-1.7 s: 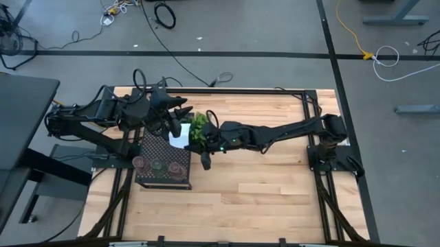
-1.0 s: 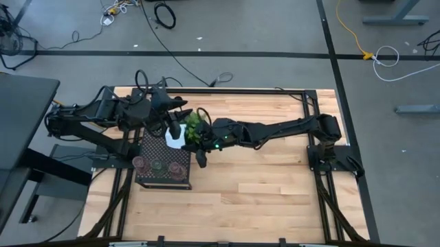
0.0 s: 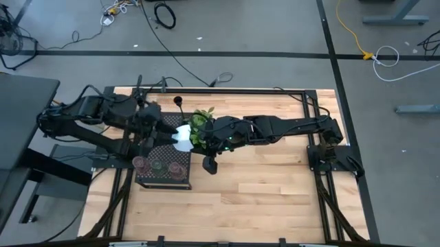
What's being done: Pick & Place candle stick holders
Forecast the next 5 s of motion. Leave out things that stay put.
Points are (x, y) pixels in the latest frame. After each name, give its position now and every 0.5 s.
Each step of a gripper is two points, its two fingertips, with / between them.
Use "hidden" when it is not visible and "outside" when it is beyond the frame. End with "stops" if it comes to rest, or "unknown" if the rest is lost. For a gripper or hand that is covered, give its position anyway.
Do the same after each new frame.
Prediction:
green plant in white pot: (192, 133) (191, 134) (191, 135) (191, 137) (193, 139) (195, 141) (194, 145) stops
robot's left gripper: (178, 133)/(177, 141) (181, 140)/(179, 153) (183, 139)/(181, 154) (183, 140)/(181, 154) (185, 138)/(182, 152) (184, 141)/(181, 154) (186, 141)/(183, 155) (189, 149)/(186, 161) (190, 153)/(186, 165) stops
robot's right gripper: (191, 150)/(191, 150) (192, 154)/(192, 154) (193, 154)/(193, 154) (192, 153)/(192, 153) (193, 156)/(193, 156) (196, 160)/(196, 160) (193, 163)/(193, 163) (193, 163)/(193, 163) (194, 161)/(194, 161) stops

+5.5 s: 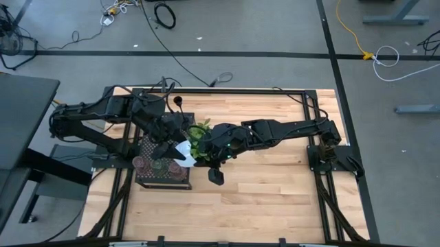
green plant in white pot: (192, 146) (192, 146) (192, 144) (187, 139) (180, 134) (167, 126) (146, 115) (135, 112) (133, 116) (136, 123) (139, 130)
robot's left gripper: (190, 153)/(185, 166) (189, 153)/(185, 164) (189, 152)/(186, 163) (183, 141)/(179, 152) (175, 139)/(170, 150) (161, 130)/(155, 142) (143, 119)/(136, 132) (130, 115)/(124, 128) (119, 116)/(114, 129) (130, 124)/(124, 138) (137, 134)/(130, 147)
robot's right gripper: (193, 158)/(193, 158) (193, 158)/(193, 158) (193, 158)/(193, 158) (188, 154)/(188, 153) (192, 146)/(192, 143) (193, 151)/(193, 145) (196, 154)/(197, 148) (196, 152)/(197, 147) (196, 151)/(198, 146) (177, 138)/(178, 132) (183, 145)/(184, 140)

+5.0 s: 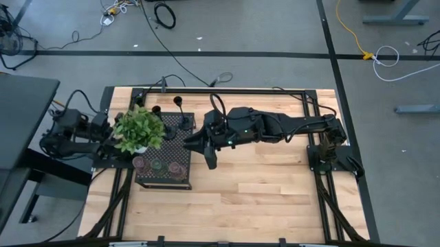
green plant in white pot: (139, 130) (148, 140) (151, 143) (158, 140) (165, 138) (168, 136) stops
robot's left gripper: (137, 134)/(130, 147) (146, 141)/(138, 154) (148, 142)/(141, 154) (148, 134)/(144, 147) (160, 137)/(156, 149) (164, 138)/(162, 149) stops
robot's right gripper: (183, 145)/(184, 140) (183, 144)/(185, 139) (183, 142)/(184, 138) (183, 142)/(184, 137) (183, 143)/(184, 139) (183, 145)/(184, 140) (183, 146)/(184, 141) (183, 146)/(184, 141) (184, 147)/(185, 142) (190, 151)/(191, 147) (186, 163)/(189, 159)

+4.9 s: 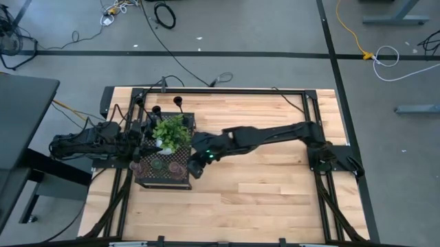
green plant in white pot: (170, 135) (169, 135) (168, 135) (167, 135) (166, 136) (164, 142) (162, 143) stops
robot's left gripper: (164, 138)/(162, 149) (164, 139)/(162, 150) (164, 140)/(162, 151) (165, 139)/(162, 151) (165, 139)/(162, 152) (162, 138)/(159, 151) (155, 132)/(151, 146) (147, 124)/(143, 138) (140, 121)/(135, 133) (131, 120)/(126, 131) (120, 115)/(117, 125)
robot's right gripper: (188, 162)/(191, 158) (183, 148)/(185, 146) (181, 146)/(181, 145) (177, 146)/(177, 146) (177, 146)/(177, 146) (177, 147)/(177, 147) (174, 147)/(174, 147) (174, 147)/(174, 147) (179, 142)/(179, 142) (194, 146)/(194, 146) (217, 154)/(217, 153)

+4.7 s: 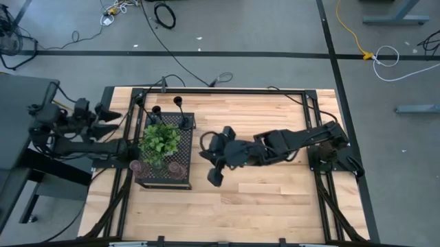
robot's left gripper: (125, 117)/(121, 128) (120, 117)/(116, 129) (116, 106)/(117, 118) (132, 115)/(132, 127) (140, 118)/(141, 129) (138, 117)/(138, 127) (138, 116)/(138, 126) (131, 133)/(135, 143) (138, 126)/(139, 136) (156, 116)/(152, 126) (148, 109)/(140, 120)
robot's right gripper: (199, 153)/(199, 153) (236, 152)/(236, 152) (253, 151)/(253, 151) (275, 137)/(275, 137) (275, 129)/(275, 129) (274, 132)/(274, 132) (273, 133)/(273, 133) (274, 133)/(274, 133) (280, 128)/(280, 128) (287, 122)/(286, 122) (289, 118)/(288, 118)

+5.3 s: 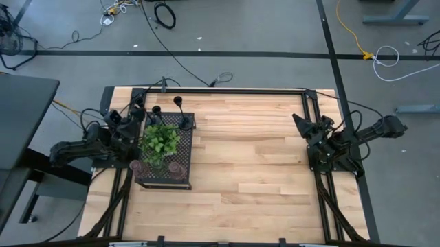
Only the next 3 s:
robot's right gripper: (292, 115)/(292, 115) (306, 108)/(305, 107) (320, 99)/(320, 99) (325, 93)/(325, 93) stops

